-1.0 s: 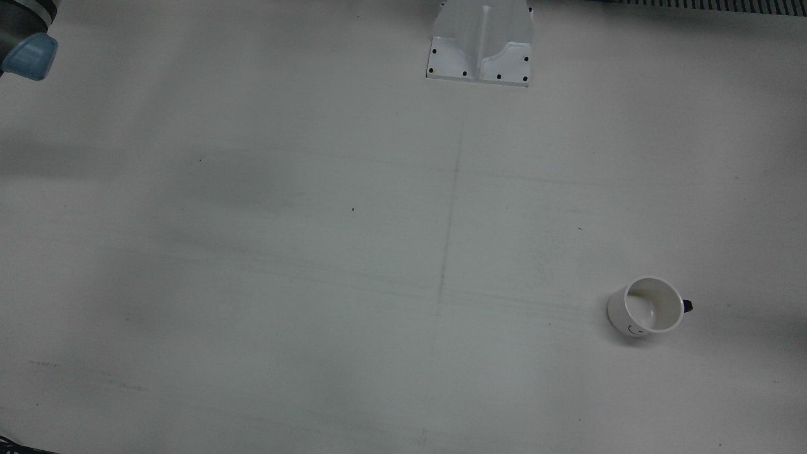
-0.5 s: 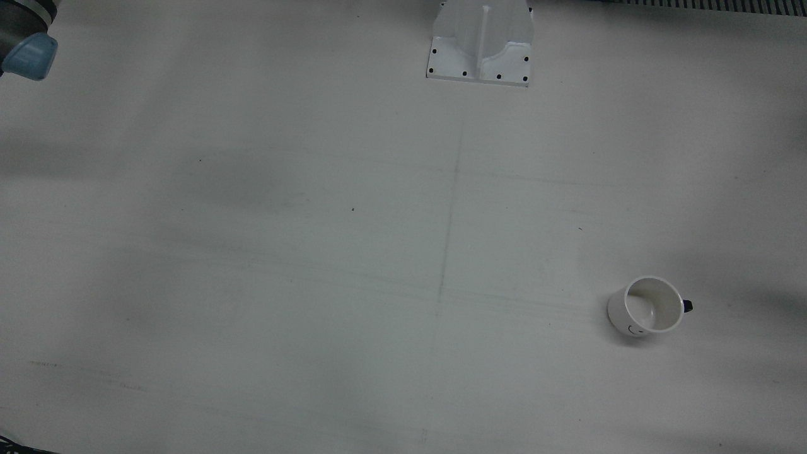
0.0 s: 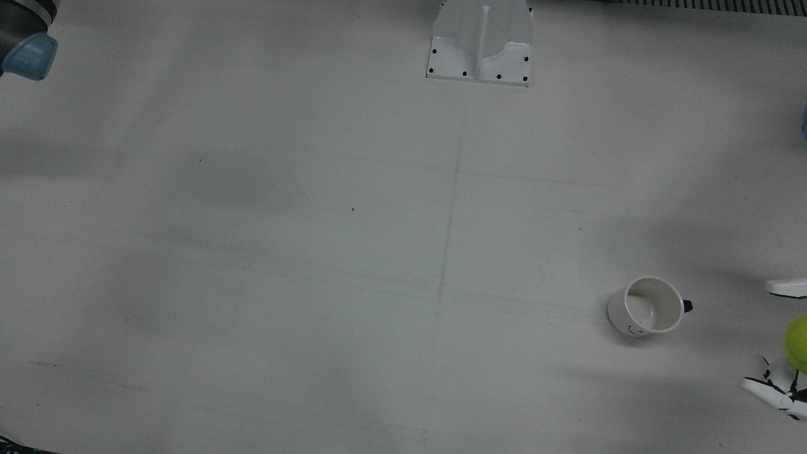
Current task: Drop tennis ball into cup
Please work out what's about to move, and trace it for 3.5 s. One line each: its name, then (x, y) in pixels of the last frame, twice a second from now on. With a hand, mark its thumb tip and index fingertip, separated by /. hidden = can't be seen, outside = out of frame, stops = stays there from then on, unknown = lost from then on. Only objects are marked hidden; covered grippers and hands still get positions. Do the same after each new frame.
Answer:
yellow-green tennis ball: (806, 343) (755, 311) (707, 283) (684, 294) (661, 304) (643, 313) stops
white five-fingered robot hand: (767, 286)/(744, 382) (719, 255)/(689, 366) (679, 228)/(644, 353) (716, 235)/(700, 381) (753, 242)/(757, 409) (783, 248)/(802, 431) outside outside

